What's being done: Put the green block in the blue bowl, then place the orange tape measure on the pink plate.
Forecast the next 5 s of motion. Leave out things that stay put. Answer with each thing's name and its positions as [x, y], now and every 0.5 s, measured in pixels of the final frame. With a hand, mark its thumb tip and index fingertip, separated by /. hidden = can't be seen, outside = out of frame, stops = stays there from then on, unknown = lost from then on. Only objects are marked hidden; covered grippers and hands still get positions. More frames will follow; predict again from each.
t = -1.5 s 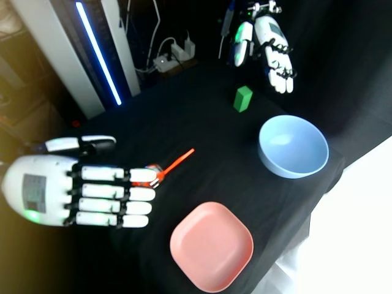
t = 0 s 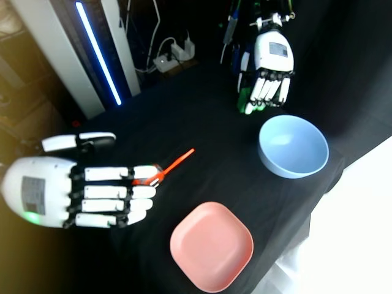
green block: [246, 100] [256, 97] [267, 110] [277, 133] [287, 153] stops
orange tape measure: [151, 176] [151, 176] [151, 176] [151, 176] [151, 176] [151, 176] [151, 176] [151, 176] [170, 183] [188, 190] [204, 199]
left robot hand: [115, 138]/[157, 171] [115, 138]/[157, 171] [116, 137]/[158, 170] [116, 136]/[159, 167] [118, 134]/[162, 162] [131, 127]/[182, 143] [145, 159]/[189, 156] [145, 171]/[174, 176] [159, 179]/[193, 187] [174, 188]/[212, 198] [185, 190]/[231, 204]
right robot hand: [239, 91]/[247, 113] [245, 88]/[252, 105] [249, 94]/[264, 111] [251, 105]/[280, 127] [251, 110]/[290, 132] [219, 72]/[266, 86] [216, 70]/[264, 86] [218, 72]/[263, 86] stops

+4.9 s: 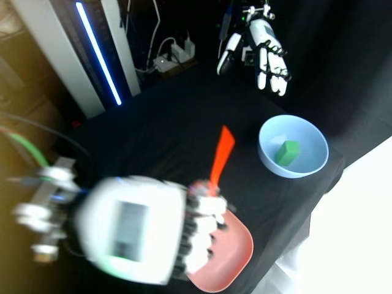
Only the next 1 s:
orange tape measure: [203, 196] [207, 209] [210, 223]
left robot hand: [186, 195]/[228, 207] [183, 170]/[243, 194] [180, 146]/[258, 180]
right robot hand: [219, 73]/[261, 88] [220, 68]/[266, 78] [220, 62]/[271, 67]

